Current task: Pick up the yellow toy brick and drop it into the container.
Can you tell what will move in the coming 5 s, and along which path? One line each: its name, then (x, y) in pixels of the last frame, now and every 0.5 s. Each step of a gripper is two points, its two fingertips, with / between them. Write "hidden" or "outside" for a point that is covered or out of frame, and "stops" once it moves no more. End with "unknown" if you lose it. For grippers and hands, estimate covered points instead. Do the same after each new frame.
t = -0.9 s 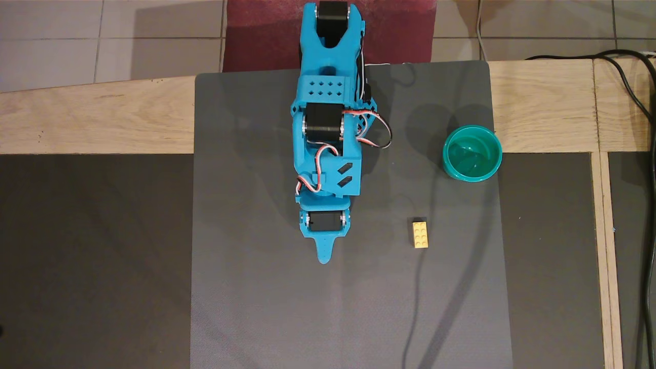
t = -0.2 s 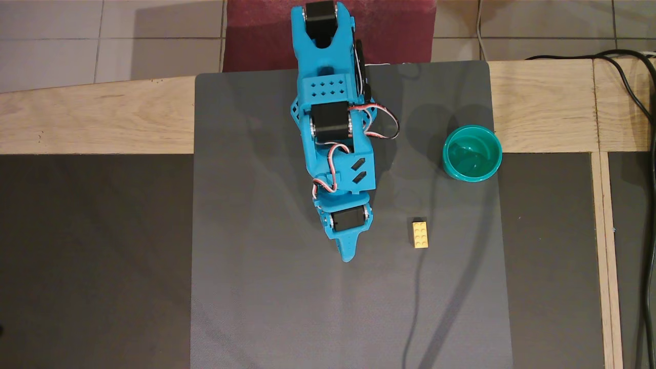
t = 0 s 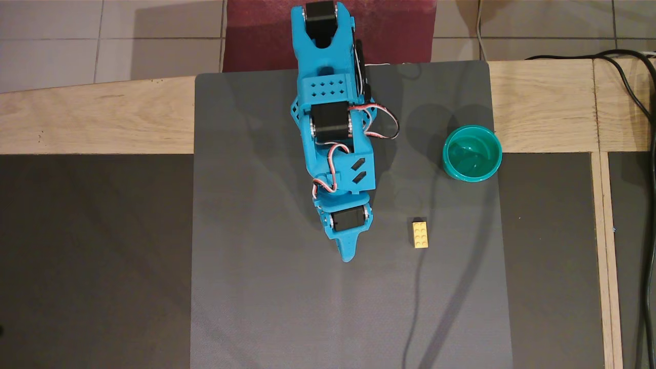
blue robot gripper: (346, 261)/(346, 257) (346, 261)/(346, 257) (356, 257)/(355, 253) (384, 256)/(379, 254) (418, 243)/(410, 243) (444, 226)/(429, 228) (441, 232)/(413, 235) (434, 232)/(402, 233) (442, 224)/(412, 225) (441, 225)/(412, 226) (433, 228)/(413, 230)

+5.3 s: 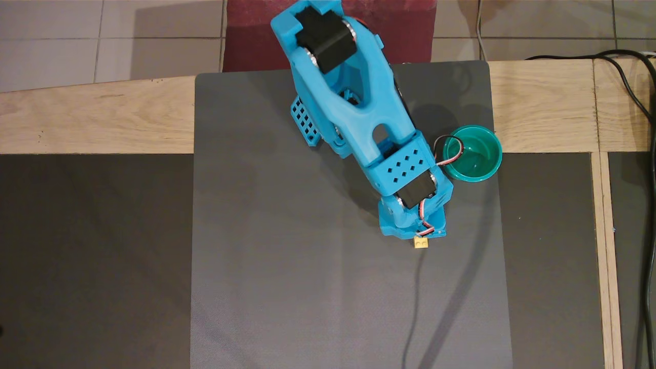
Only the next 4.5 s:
yellow toy brick: (420, 234) (445, 203) (470, 171) (490, 143) (488, 139) (480, 147) (471, 158) (467, 162) stops
blue robot gripper: (428, 230)/(413, 232) (453, 195)/(437, 199) (477, 161)/(460, 166) (496, 131)/(479, 137) (495, 128)/(478, 134) (497, 128)/(476, 135) (488, 135)/(473, 140) (446, 168)/(438, 169) (388, 213)/(384, 211) (330, 258)/(330, 253)

